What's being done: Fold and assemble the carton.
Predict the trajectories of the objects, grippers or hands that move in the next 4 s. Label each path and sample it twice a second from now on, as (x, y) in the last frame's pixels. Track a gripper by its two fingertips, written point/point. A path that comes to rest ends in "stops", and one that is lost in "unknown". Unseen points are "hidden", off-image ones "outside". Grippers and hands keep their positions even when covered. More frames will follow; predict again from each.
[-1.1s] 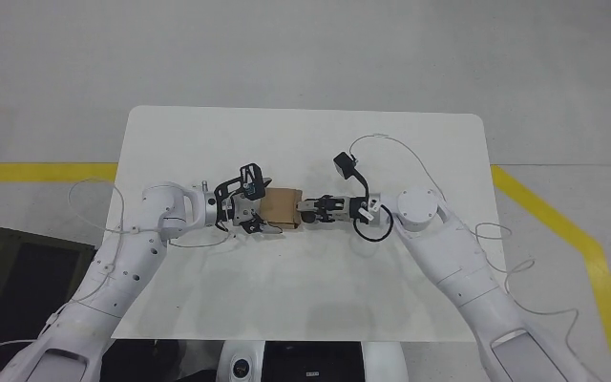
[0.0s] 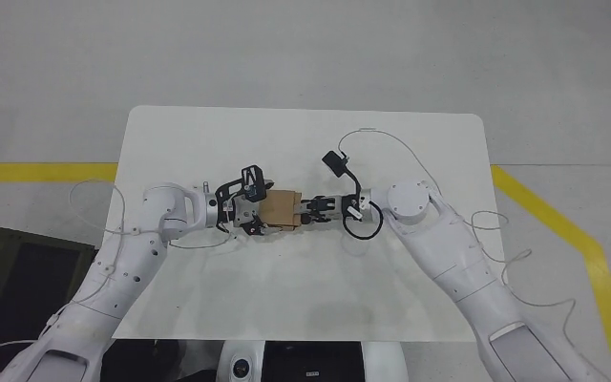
robot's left gripper: (270, 183)/(281, 236) (270, 184)/(280, 237) (270, 183)/(281, 236) (272, 184)/(282, 238) (264, 187)/(274, 240) (234, 150)/(252, 199) (200, 98)/(230, 132) (184, 68)/(214, 100) (183, 68)/(214, 100)
robot's right gripper: (291, 210)/(295, 212) (298, 204)/(303, 208) (306, 209)/(307, 209) (295, 211)/(295, 211) (305, 203)/(305, 203) (324, 180)/(330, 180) (359, 153)/(380, 134) (396, 125)/(427, 107) (396, 126)/(427, 107)

